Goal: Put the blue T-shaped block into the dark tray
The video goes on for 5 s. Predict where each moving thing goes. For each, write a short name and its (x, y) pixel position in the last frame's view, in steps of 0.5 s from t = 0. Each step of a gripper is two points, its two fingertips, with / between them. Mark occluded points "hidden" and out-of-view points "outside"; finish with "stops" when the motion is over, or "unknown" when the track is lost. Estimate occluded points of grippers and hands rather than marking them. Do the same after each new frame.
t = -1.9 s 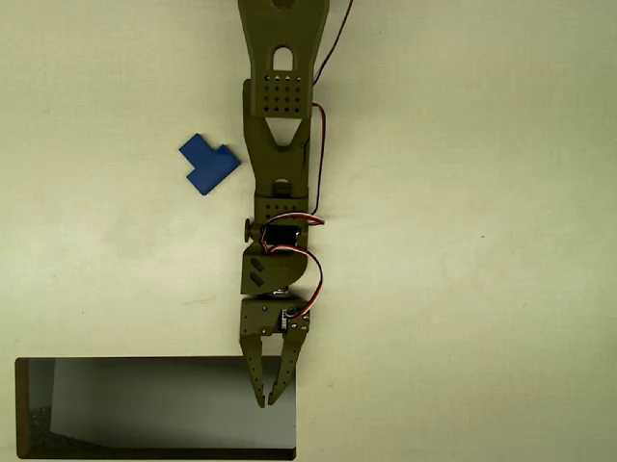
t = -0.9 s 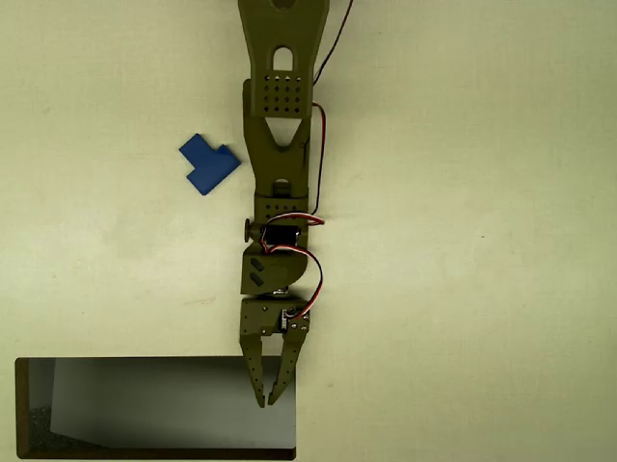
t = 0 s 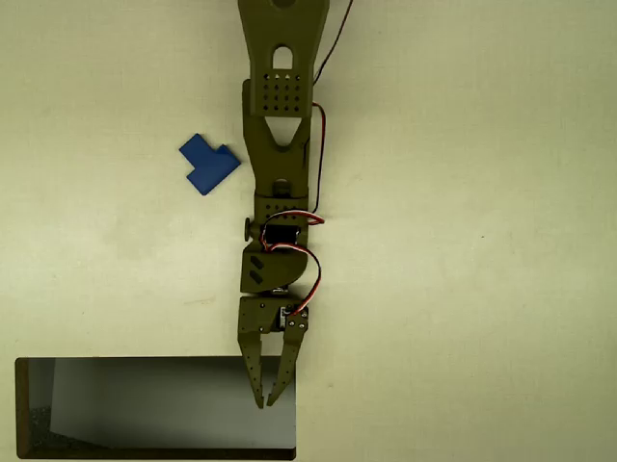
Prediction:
blue T-shaped block: (209, 165) hidden hidden hidden hidden (209, 164) (209, 167) (214, 188) (233, 213) (261, 226) hidden
olive green robot gripper: (261, 408)/(269, 405) (204, 419)/(213, 419) (212, 208)/(221, 208) (219, 138)/(227, 139) (220, 119)/(228, 119) (221, 99)/(228, 100) (207, 135)/(214, 136) (197, 168)/(205, 169) (203, 201)/(211, 201) (232, 221)/(240, 221) (243, 221)/(251, 221)

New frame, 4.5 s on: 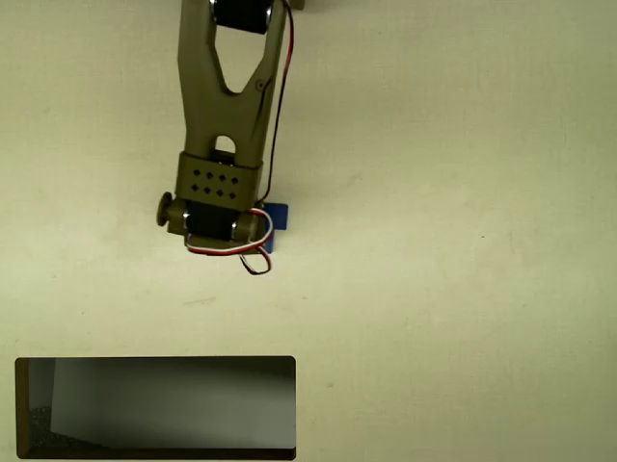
blue T-shaped block: (261, 226) hidden hidden hidden (236, 313) (235, 314) (235, 314) (235, 314) (235, 314) (236, 319) (237, 357)
olive green robot gripper: (232, 221)/(240, 221) (243, 221)/(251, 221) (254, 220)/(261, 220) (257, 230)/(265, 230) (232, 285)/(240, 285) (267, 321)/(274, 321) (269, 338)/(277, 338) (295, 299)/(303, 298) (281, 265)/(289, 264) (238, 277)/(245, 277) (226, 334)/(233, 334)

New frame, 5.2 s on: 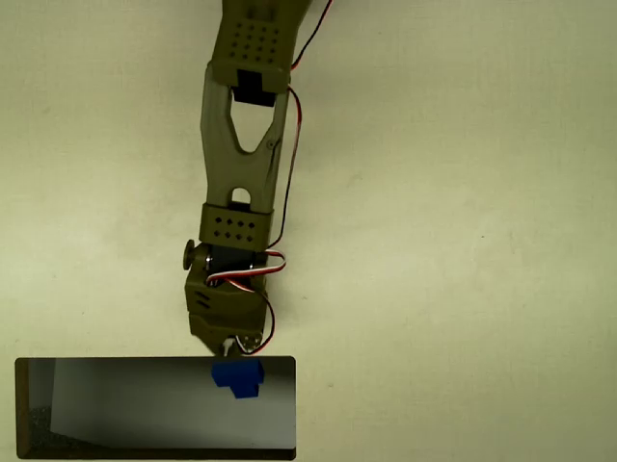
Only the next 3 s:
olive green robot gripper: (222, 359)/(229, 359) (205, 413)/(214, 412) (235, 409)/(243, 407) (257, 407)/(265, 405) (264, 408)/(272, 405) stops

